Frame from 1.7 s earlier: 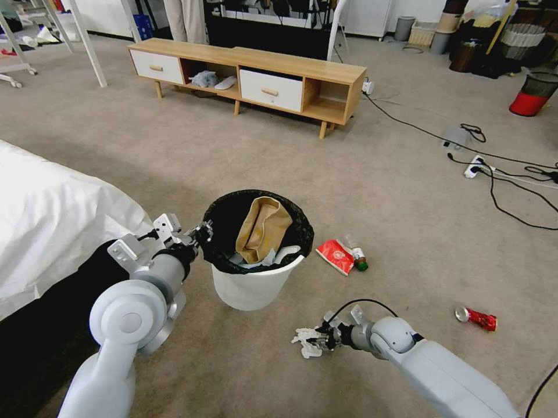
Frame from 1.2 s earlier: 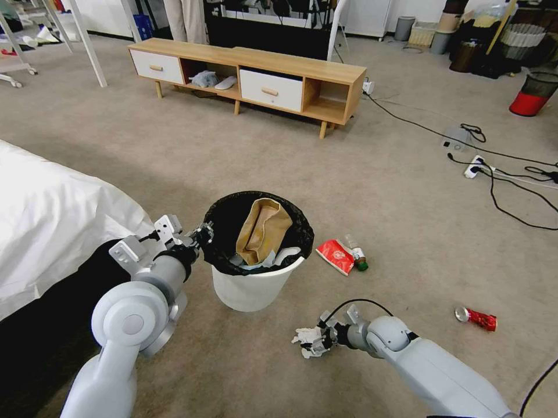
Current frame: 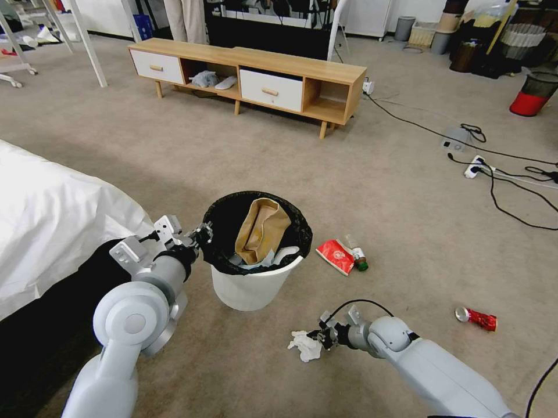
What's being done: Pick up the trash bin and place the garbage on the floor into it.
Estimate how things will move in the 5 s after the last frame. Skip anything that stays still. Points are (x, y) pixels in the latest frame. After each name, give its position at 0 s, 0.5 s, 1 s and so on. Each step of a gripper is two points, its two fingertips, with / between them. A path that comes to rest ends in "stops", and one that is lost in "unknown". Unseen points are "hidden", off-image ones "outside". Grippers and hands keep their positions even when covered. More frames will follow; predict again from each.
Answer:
white trash bin with black liner: (255, 248) (255, 248) (254, 247) (253, 245) (256, 248) (266, 250) (280, 248) (293, 249) (297, 252) (293, 252) (285, 248)
crumpled white tissue: (305, 346) (319, 322) (339, 289) (382, 220) (392, 147) (358, 152) (328, 187) (314, 211) (310, 220) (301, 228) (288, 236)
robot's left gripper: (210, 222)/(212, 220) (210, 221)/(212, 219) (209, 220)/(211, 218) (207, 217)/(209, 215) (210, 219)/(212, 218) (221, 220)/(223, 219) (240, 216)/(242, 215) (252, 217)/(255, 216) (258, 220)/(260, 219) (256, 221)/(258, 220) (252, 221)/(255, 220)
robot's right gripper: (310, 334)/(310, 334) (317, 321)/(317, 321) (344, 283)/(343, 283) (396, 207)/(396, 207) (412, 132)/(412, 132) (372, 136)/(372, 136) (339, 175)/(339, 175) (324, 198)/(324, 199) (322, 205)/(322, 205) (326, 199)/(316, 210) (337, 193)/(312, 218)

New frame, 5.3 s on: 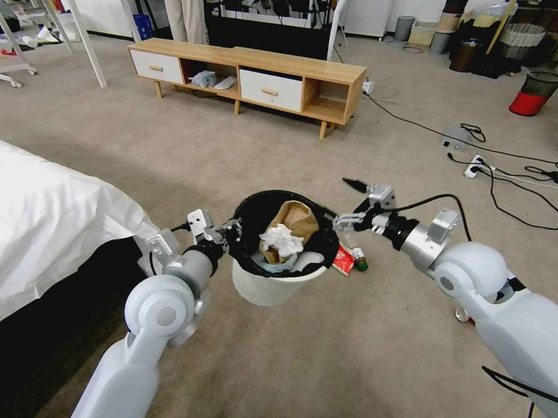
white trash bin with black liner: (281, 246) (269, 238) (267, 234) stops
crumpled white tissue: (281, 240) (269, 234) (270, 240) stops
crushed red can: (476, 318) (473, 316) (451, 302) (433, 291) (429, 288) (430, 290) (432, 295) (440, 310) (446, 322) (454, 339) (462, 355)
robot's left gripper: (240, 217)/(242, 216) (225, 210)/(227, 209) (222, 207)/(225, 206) stops
robot's right gripper: (347, 179)/(319, 204) (425, 166)/(386, 167) (449, 164)/(406, 163) (444, 163)/(402, 163) (439, 165)/(398, 165) (437, 168)/(397, 167) (437, 167)/(396, 166) stops

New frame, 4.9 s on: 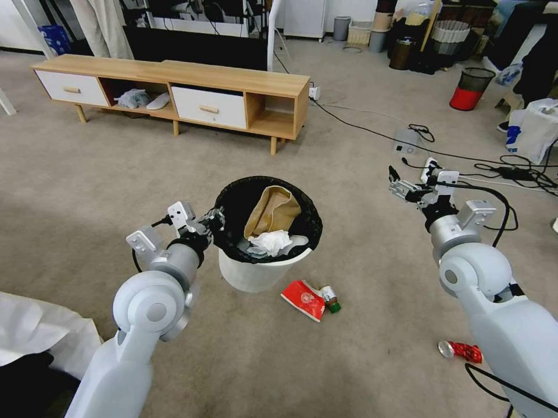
crushed red can: (460, 352) (468, 368) stops
robot's right gripper: (433, 168)/(393, 167) (433, 168)/(393, 168) (435, 170)/(395, 170) (457, 204)/(415, 201) (499, 227)/(452, 232) (507, 234)/(471, 259) (488, 269)/(473, 305) (475, 308)/(484, 351) (480, 331)/(501, 376) (474, 324)/(490, 366) (453, 324)/(465, 364)

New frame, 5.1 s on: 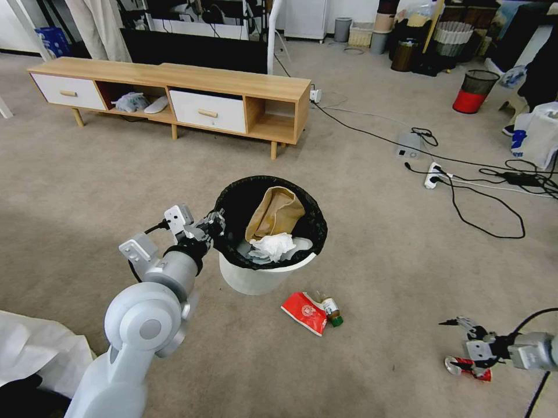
robot's right gripper: (447, 324)/(458, 363) (427, 329)/(438, 367) (430, 347)/(445, 387) (438, 353)/(453, 393) (446, 351)/(460, 392) (449, 353)/(463, 394) (455, 362)/(470, 404) (456, 359)/(470, 401) (459, 370)/(472, 412) (458, 363)/(469, 404) (438, 304)/(437, 341)

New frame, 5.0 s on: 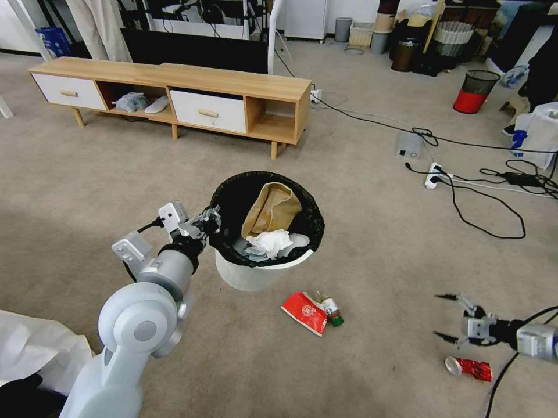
crushed red can: (468, 368) (468, 368) (468, 368) (468, 368) (468, 368) (468, 368) (468, 367) (468, 365) (467, 364) (467, 362) (464, 347)
robot's right gripper: (438, 304)/(437, 341) (472, 272)/(452, 303) (510, 309)/(478, 328) (499, 334)/(475, 359) (487, 349)/(467, 376) (480, 355)/(461, 382) (473, 354)/(454, 380) (472, 353)/(453, 377) (463, 357)/(454, 368) (463, 357)/(454, 367) (464, 348)/(455, 359)

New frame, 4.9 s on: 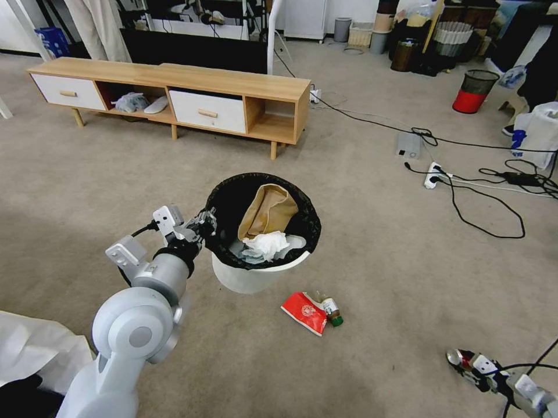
white trash bin with black liner: (261, 232) (260, 234) (260, 237) (264, 238) (286, 236) (308, 234) (330, 230) (350, 223) stops
crumpled white tissue: (266, 244) (266, 246) (265, 249) (269, 251) (290, 251) (311, 251) (332, 248) (351, 241) (352, 239) (350, 242) (349, 244)
crushed red can: (467, 361) (453, 295) (439, 230) (422, 178) (397, 181) (372, 183) (358, 186) (359, 191) (355, 207) (349, 232) (345, 247)
robot's left gripper: (213, 206)/(215, 204) (213, 206)/(215, 205) (215, 209)/(217, 208) (217, 212)/(219, 211) (225, 214)/(227, 213) (261, 210)/(263, 210) (298, 202)/(301, 202) (315, 193)/(317, 192) (313, 192)/(315, 191) stops
robot's right gripper: (463, 353)/(454, 363) (465, 306)/(454, 318) (461, 231)/(446, 244) (421, 163)/(405, 182) (380, 150)/(367, 171) (357, 169)/(346, 192) (359, 171)/(348, 194) (360, 176)/(349, 199) (355, 193)/(345, 214) (355, 195)/(344, 217) (363, 185)/(341, 228)

